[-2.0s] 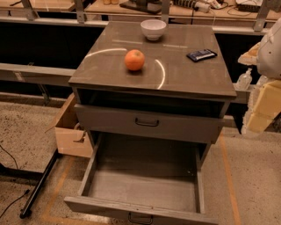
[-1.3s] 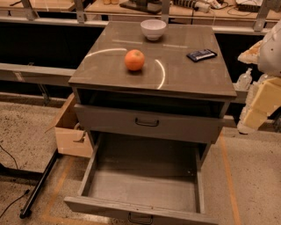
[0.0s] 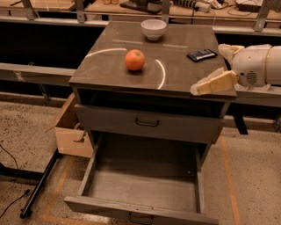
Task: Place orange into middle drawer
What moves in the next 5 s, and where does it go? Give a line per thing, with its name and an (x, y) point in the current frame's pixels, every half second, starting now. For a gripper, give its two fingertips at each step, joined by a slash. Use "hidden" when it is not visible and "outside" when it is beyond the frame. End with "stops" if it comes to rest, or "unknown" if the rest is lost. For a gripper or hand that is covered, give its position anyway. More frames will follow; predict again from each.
orange: (135, 60) (135, 60) (135, 60) (135, 60) (135, 60) (135, 60) (135, 60) (135, 60) (138, 60) (144, 60) (152, 63)
white gripper with yellow fingers: (192, 91)/(219, 47) (187, 91)/(215, 51) (171, 88)/(202, 56) (158, 85)/(188, 55) (145, 81)/(175, 53) (132, 78)/(162, 52) (122, 77)/(151, 52) (117, 74)/(143, 53) (122, 69)/(140, 53) (130, 67)/(141, 53) (138, 70)/(148, 56)

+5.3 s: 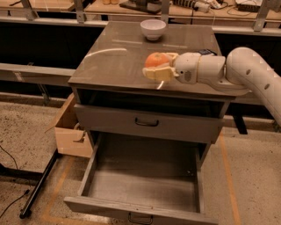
orange: (157, 65) (163, 84) (169, 103) (162, 123) (151, 138) (148, 142) (141, 152) (136, 162) (137, 168) (141, 174) (143, 177)
white gripper with yellow fingers: (144, 72)/(153, 57) (150, 94)/(157, 75) (157, 117)/(161, 93) (152, 137)/(155, 113) (142, 151)/(144, 130) (139, 155)/(142, 134) (132, 165)/(136, 144) (129, 173)/(132, 154) (130, 180)/(133, 161) (135, 186)/(137, 168) (137, 189)/(140, 171)

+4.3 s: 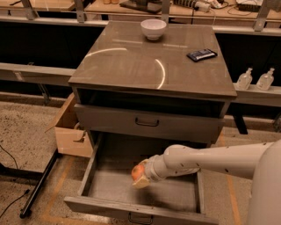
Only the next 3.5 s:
orange: (140, 173) (142, 176) (144, 178) (144, 180) (144, 183) (142, 186) (140, 188) (140, 190)
white gripper with yellow fingers: (134, 185)/(137, 167) (136, 188)/(139, 170) (137, 189)/(140, 172) (138, 191)/(142, 174) (140, 193)/(146, 177) (146, 190)/(152, 175) (158, 179)/(163, 167) (165, 174)/(170, 163)

